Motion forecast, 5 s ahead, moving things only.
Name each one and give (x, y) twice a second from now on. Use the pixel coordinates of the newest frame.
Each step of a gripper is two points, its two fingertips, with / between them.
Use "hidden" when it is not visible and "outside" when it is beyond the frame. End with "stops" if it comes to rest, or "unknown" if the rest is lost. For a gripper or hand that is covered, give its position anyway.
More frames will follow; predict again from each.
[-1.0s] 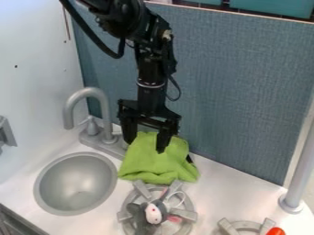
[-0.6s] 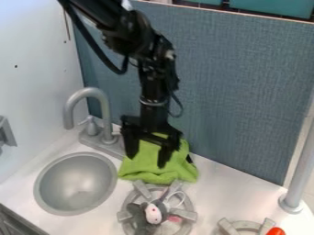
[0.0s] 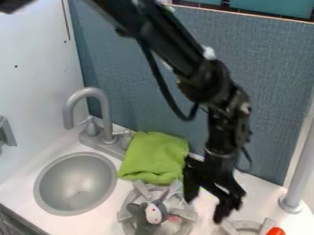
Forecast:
red toy sausage: (274, 233) (274, 233) (274, 233) (274, 233) (267, 231) (248, 218) (217, 185) (224, 195) (226, 199) stops
black robot gripper: (188, 201)/(217, 222) (203, 228)/(234, 233) (223, 233)/(254, 233) (232, 233)/(263, 233) (236, 233)/(257, 233) (231, 227)/(250, 229) (206, 190)/(224, 199) (213, 199)/(230, 209) (215, 203)/(233, 213) (209, 199)/(232, 213) (205, 197)/(231, 212)

